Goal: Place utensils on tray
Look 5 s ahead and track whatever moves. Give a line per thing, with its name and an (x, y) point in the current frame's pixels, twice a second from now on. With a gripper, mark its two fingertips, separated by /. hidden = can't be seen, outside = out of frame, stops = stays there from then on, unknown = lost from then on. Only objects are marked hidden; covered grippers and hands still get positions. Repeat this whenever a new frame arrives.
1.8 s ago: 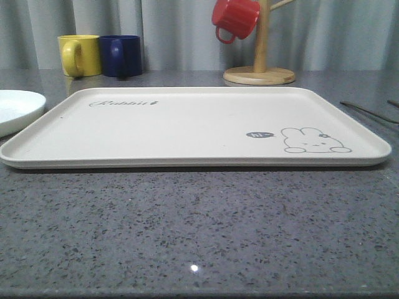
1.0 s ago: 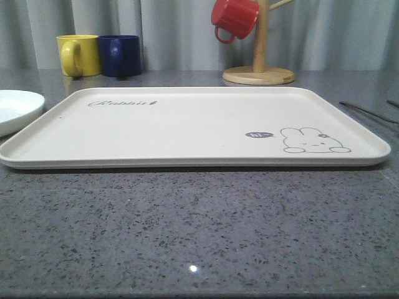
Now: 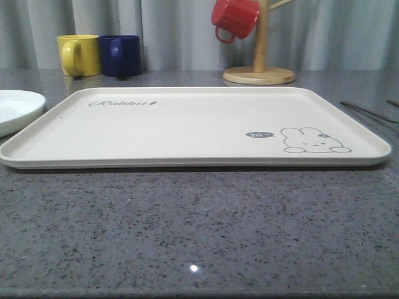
white plate: (17, 112) (17, 112) (17, 112) (17, 112) (21, 100) (30, 68) (39, 37) (107, 75) (128, 104) (131, 118) (131, 118)
robot's left gripper: outside outside outside outside outside outside outside (97, 89)/(98, 89) (111, 124)/(112, 124) (104, 123)/(121, 118) (60, 46)/(79, 39)

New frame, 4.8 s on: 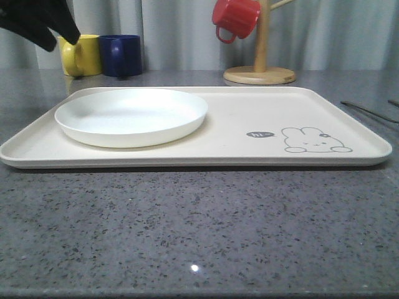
metal fork: (373, 113) (373, 113) (373, 113) (373, 113) (373, 113) (373, 113) (373, 113) (373, 113) (373, 113) (373, 113) (348, 106)
robot's left gripper: (95, 77)/(112, 71) outside outside outside stops
robot's right gripper: outside outside outside outside outside outside outside (386, 69)/outside (367, 122)/outside (372, 128)/(396, 128) (383, 120)/(387, 120)

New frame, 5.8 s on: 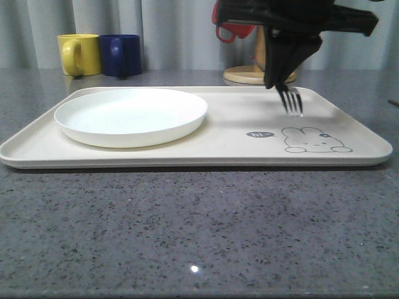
metal fork: (281, 88) (251, 110) (250, 113) (248, 116) (247, 119) stops
metal chopsticks: (393, 103) (393, 103) (393, 103) (393, 103) (393, 103) (393, 103) (393, 103) (387, 55) (323, 95) (285, 121) (284, 124)
robot's right gripper: (266, 90)/(270, 90) (240, 112)/(244, 112) (230, 122)/(248, 123) (256, 68)/(289, 69) outside outside outside outside (281, 83)/(288, 85) (266, 119)/(275, 120) (276, 90)/(303, 93)

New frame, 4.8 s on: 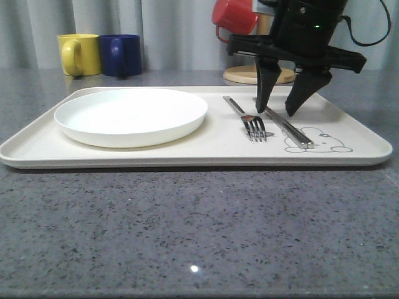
metal spoon: hidden hidden hidden hidden hidden (370, 67) (353, 85) (323, 116) (317, 123) stops
robot's right gripper: (258, 115)/(284, 119) (374, 66)/outside outside outside outside outside (302, 103)/(306, 103) (295, 121)/(306, 122) (298, 99)/(322, 100) outside outside

